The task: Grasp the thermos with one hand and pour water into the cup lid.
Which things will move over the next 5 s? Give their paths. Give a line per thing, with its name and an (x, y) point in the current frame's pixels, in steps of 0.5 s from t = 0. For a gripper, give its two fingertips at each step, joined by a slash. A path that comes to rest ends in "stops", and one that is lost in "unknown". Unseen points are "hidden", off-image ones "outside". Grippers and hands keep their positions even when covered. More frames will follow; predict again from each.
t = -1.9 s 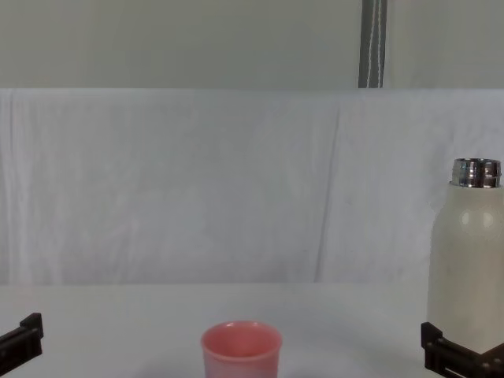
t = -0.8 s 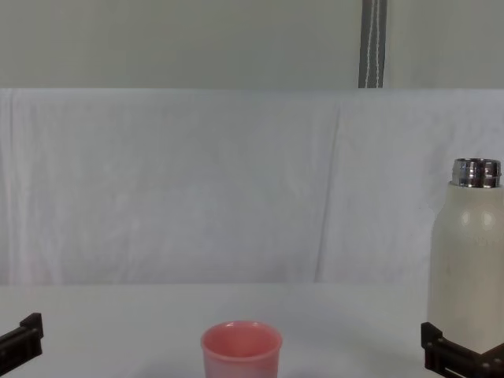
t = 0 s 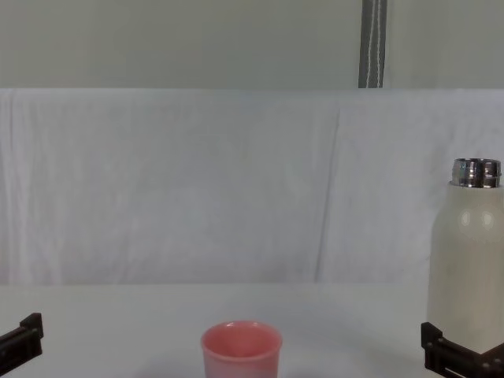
right gripper: (426, 333)/(502, 322) (432, 343)/(502, 332) (449, 338)/(502, 328) (452, 315)/(502, 308) (447, 306)/(502, 299) (438, 307)/(502, 300) (430, 307)/(502, 300) stops

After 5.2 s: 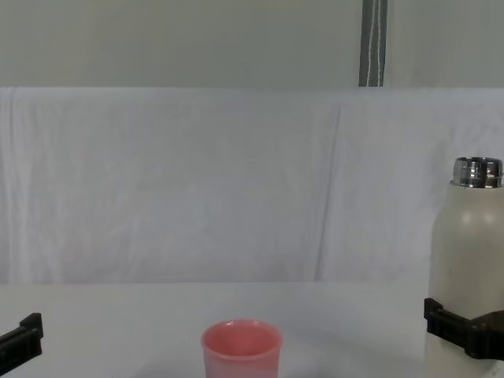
cream thermos with steel neck: (469, 280) (486, 268) (498, 269) (496, 274) (471, 286) (444, 295) (428, 300) (412, 303) (397, 302) (387, 303) (379, 299)
right gripper: (428, 308)/(502, 302) (449, 294)/(502, 282) (463, 299)/(502, 268) (466, 308)/(502, 261) (448, 326)/(499, 264) (433, 342)/(477, 268) (423, 345)/(458, 270) (412, 347)/(439, 270) (401, 344)/(423, 268) (392, 343)/(411, 267) (384, 339)/(401, 262)

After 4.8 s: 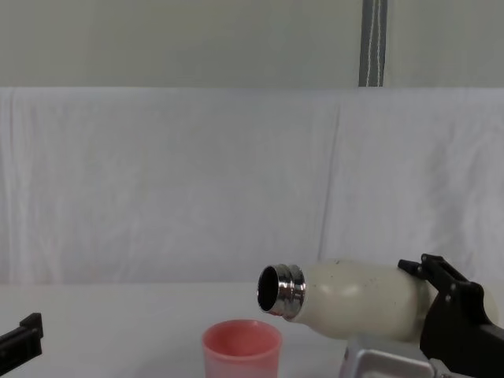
cream thermos with steel neck: (380, 302) (377, 296) (375, 292) (373, 291) (373, 289) (376, 288) (378, 288) (378, 289) (379, 291) (378, 295) (378, 298)
right gripper: (386, 341)/(402, 265) (382, 336)/(398, 257) (380, 332)/(395, 252) (380, 331)/(392, 250) (380, 329)/(392, 248) (383, 328)/(395, 247) (384, 328)/(396, 247) (385, 328)/(396, 248) (385, 331)/(396, 250) (385, 335)/(396, 254) (385, 337)/(396, 256)

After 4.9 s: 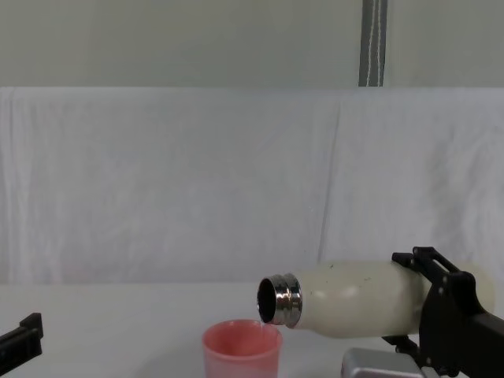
cream thermos with steel neck: (377, 298) (379, 297) (380, 295) (380, 290) (378, 291) (382, 291) (400, 276) (428, 268) (456, 259) (478, 260) (484, 269)
right gripper: (384, 338)/(395, 257) (386, 335)/(397, 255) (387, 333)/(398, 253) (387, 329)/(397, 249) (385, 329)/(395, 249) (387, 330)/(399, 251) (399, 317)/(418, 243) (413, 306)/(451, 252) (428, 294)/(484, 260) (440, 292)/(502, 274) (445, 297)/(502, 288)

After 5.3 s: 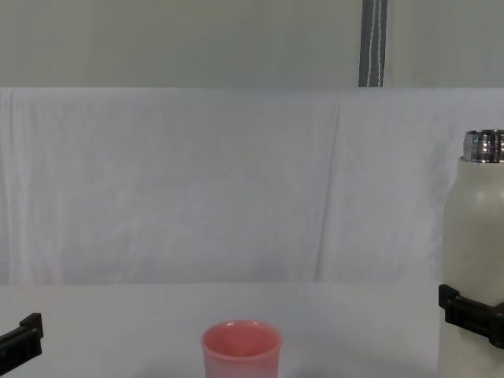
cream thermos with steel neck: (483, 266) (473, 262) (464, 264) (454, 266) (448, 269) (443, 274) (440, 278) (442, 278) (439, 279) stops
right gripper: (443, 295)/(502, 288) (432, 290)/(502, 286) (422, 292)/(500, 287) (413, 295)/(495, 287) (407, 299)/(490, 292) (402, 305)/(484, 298) (399, 309)/(481, 304) (402, 310)/(483, 304) (400, 311)/(481, 305) stops

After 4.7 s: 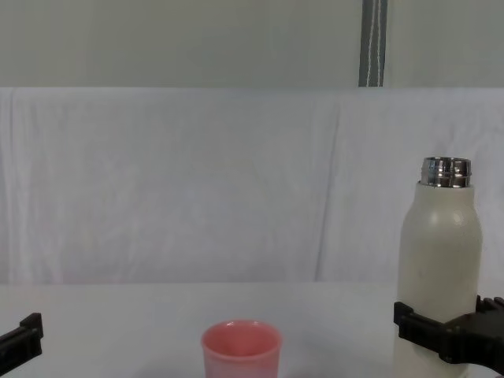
right gripper: (398, 312)/(479, 305) (397, 311)/(478, 303) (397, 311)/(478, 303) (398, 316)/(478, 307) (402, 321)/(479, 311) (413, 326)/(483, 315) (424, 329)/(490, 320) (436, 332)/(496, 325) (447, 334)/(502, 330) (448, 340)/(502, 336) (446, 346)/(502, 343)

